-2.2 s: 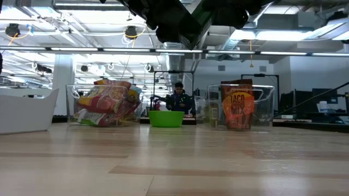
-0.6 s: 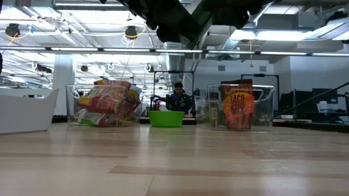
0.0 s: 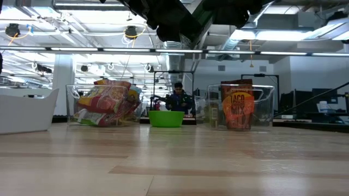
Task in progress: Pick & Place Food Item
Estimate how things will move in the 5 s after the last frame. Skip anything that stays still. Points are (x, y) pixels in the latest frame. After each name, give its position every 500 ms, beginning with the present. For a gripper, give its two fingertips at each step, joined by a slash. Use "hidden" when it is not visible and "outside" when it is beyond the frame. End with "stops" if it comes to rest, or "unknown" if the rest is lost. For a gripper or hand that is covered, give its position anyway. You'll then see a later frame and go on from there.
dark green box: (198, 22) (198, 22) (198, 21) (198, 21) (198, 21) (198, 21) (198, 24) (205, 30) (221, 38) (240, 40) (233, 26)
robot's left gripper: (198, 41)/(200, 31) (199, 39)/(200, 28) (199, 39)/(200, 28) (199, 38)/(200, 27) (199, 38)/(200, 27) (199, 38)/(200, 27) (200, 38)/(202, 20) (194, 44)/(195, 28) (185, 22)/(187, 3) (176, 26)/(185, 18) (172, 33)/(185, 28)
robot's right gripper: (204, 6)/(203, 21) (204, 6)/(203, 21) (204, 6)/(203, 20) (204, 5)/(203, 20) (204, 5)/(203, 20) (204, 5)/(203, 20) (204, 7)/(203, 21) (208, 15)/(207, 27) (227, 25)/(225, 35) (243, 28)/(246, 38) outside/(241, 16)

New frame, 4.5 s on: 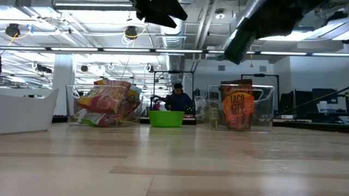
dark green box: (240, 40) (233, 26) (226, 13) (216, 4) (213, 2) (213, 1) hidden hidden hidden hidden hidden
robot's left gripper: (176, 26)/(185, 18) (172, 33)/(185, 28) (177, 27)/(192, 24) (185, 14)/(199, 9) (189, 6)/outside (197, 10)/(213, 3) (201, 8)/(216, 2) (203, 2)/outside outside outside outside
robot's right gripper: (243, 28)/(246, 38) outside/(241, 16) outside/(230, 4) outside/(224, 12) outside/(220, 10) outside/(220, 10) outside/(220, 9) outside/(219, 0) outside stops

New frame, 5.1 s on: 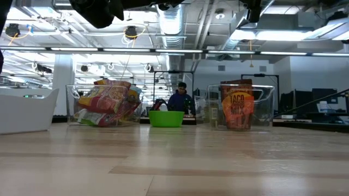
dark green box: hidden hidden hidden hidden hidden hidden hidden hidden hidden (207, 0) (196, 2)
robot's left gripper: outside outside outside outside outside outside outside outside outside outside (188, 3)/(193, 0)
robot's right gripper: outside outside outside outside outside outside outside outside outside outside outside/(221, 10)

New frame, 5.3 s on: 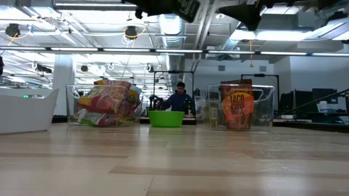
dark green box: (184, 5) (171, 20) (168, 23) (169, 23) (169, 23) (169, 23) (170, 23) (188, 33) (207, 42) (209, 46) (210, 64)
robot's left gripper: (176, 9)/(181, 5) (161, 25)/(165, 21) (161, 27)/(164, 24) (161, 27)/(164, 23) (161, 27)/(164, 23) (161, 27)/(164, 23) (161, 26)/(165, 22) (179, 35)/(183, 32) (199, 44)/(203, 41) (200, 49)/(205, 47) (202, 74)/(206, 72)
robot's right gripper: outside/(219, 10) outside/(218, 5) outside/(218, 8) outside/(219, 13) (219, 6)/(219, 9) (223, 16)/(223, 18) outside (274, 3)/(273, 5) (273, 9)/(272, 11) stops

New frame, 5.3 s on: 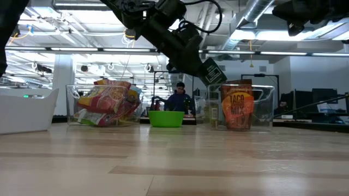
dark green box: (210, 75) (209, 79) (208, 80) (208, 81) (208, 81) (208, 81) (208, 81) (208, 81) (209, 80) (213, 75) (217, 71)
robot's left gripper: (202, 76)/(206, 74) (201, 81)/(205, 79) (200, 83)/(204, 81) (200, 82)/(204, 81) (200, 82)/(204, 81) (200, 82)/(204, 81) (200, 82)/(204, 81) (200, 82)/(204, 81) (202, 81)/(205, 80) (206, 77)/(209, 75) (210, 72)/(214, 70)
robot's right gripper: (274, 11)/(273, 13) (273, 10)/(272, 11) (272, 5)/(271, 7) (258, 32)/(258, 32) (247, 38)/(247, 38) (232, 58)/(232, 58) (223, 71)/(223, 71) (218, 66)/(217, 69) (216, 62)/(213, 65) stops

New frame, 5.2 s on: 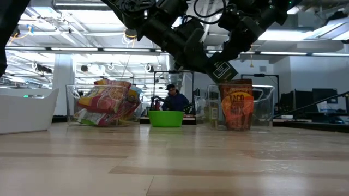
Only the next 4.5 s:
dark green box: (219, 69) (219, 69) (219, 70) (214, 69) (210, 71) (211, 79) (215, 86) (216, 88) (216, 89) (214, 92)
robot's left gripper: (211, 71)/(214, 69) (211, 71)/(214, 69) (207, 73)/(213, 69) (189, 60)/(194, 57) (174, 54)/(178, 51) (167, 45)/(171, 41) stops
robot's right gripper: (217, 61)/(214, 65) (216, 62)/(214, 64) (216, 63)/(214, 65) (210, 59)/(210, 61) (206, 64)/(206, 66) (209, 73)/(209, 75) (213, 79)/(213, 81) (213, 81)/(214, 83) (214, 83)/(214, 85) (212, 87)/(213, 89)

